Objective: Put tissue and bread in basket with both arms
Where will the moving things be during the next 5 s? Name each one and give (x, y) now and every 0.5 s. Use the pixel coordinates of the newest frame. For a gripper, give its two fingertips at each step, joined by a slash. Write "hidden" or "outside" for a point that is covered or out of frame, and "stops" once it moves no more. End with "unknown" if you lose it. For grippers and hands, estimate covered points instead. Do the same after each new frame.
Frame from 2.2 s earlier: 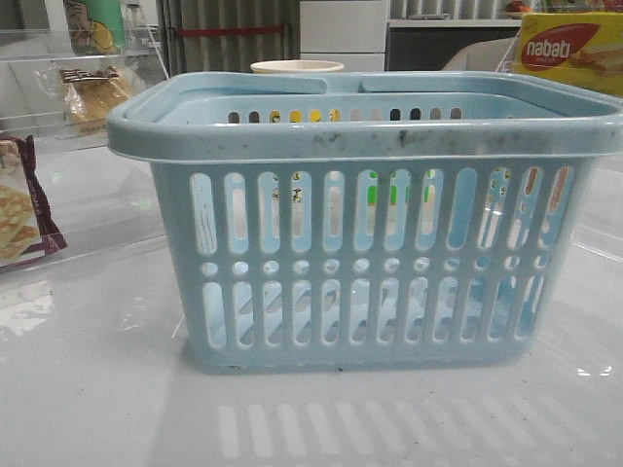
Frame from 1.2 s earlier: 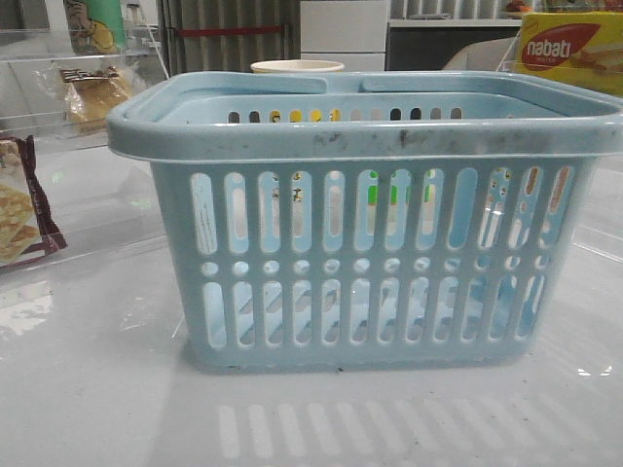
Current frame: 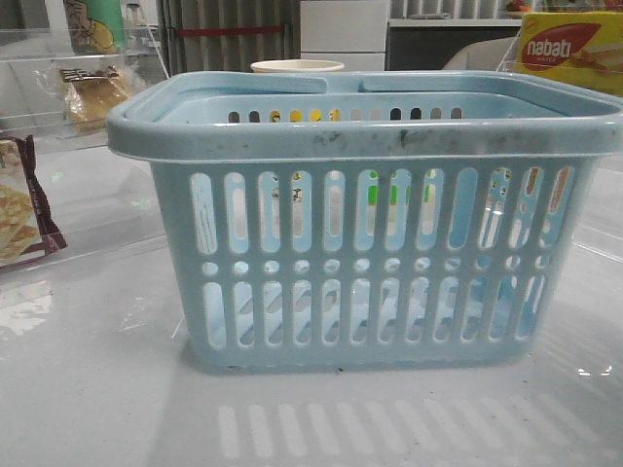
black tissue pack: hidden hidden hidden hidden hidden hidden (448, 251) (462, 305) stops
bread in clear wrapper: (94, 97) (94, 97) (94, 97) (94, 97) (94, 97) (94, 97) (94, 97) (94, 97) (93, 95) (84, 55) (182, 18)
left gripper: outside outside outside outside outside outside outside (0, 47)/(76, 53) (30, 87)/(105, 90) (44, 44)/(87, 48) outside

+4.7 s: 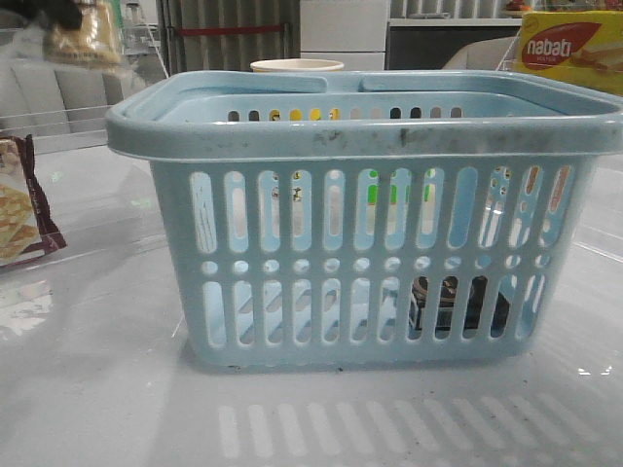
bread in clear wrapper: (80, 38) (240, 7) (288, 246) (288, 264) (287, 272) stops

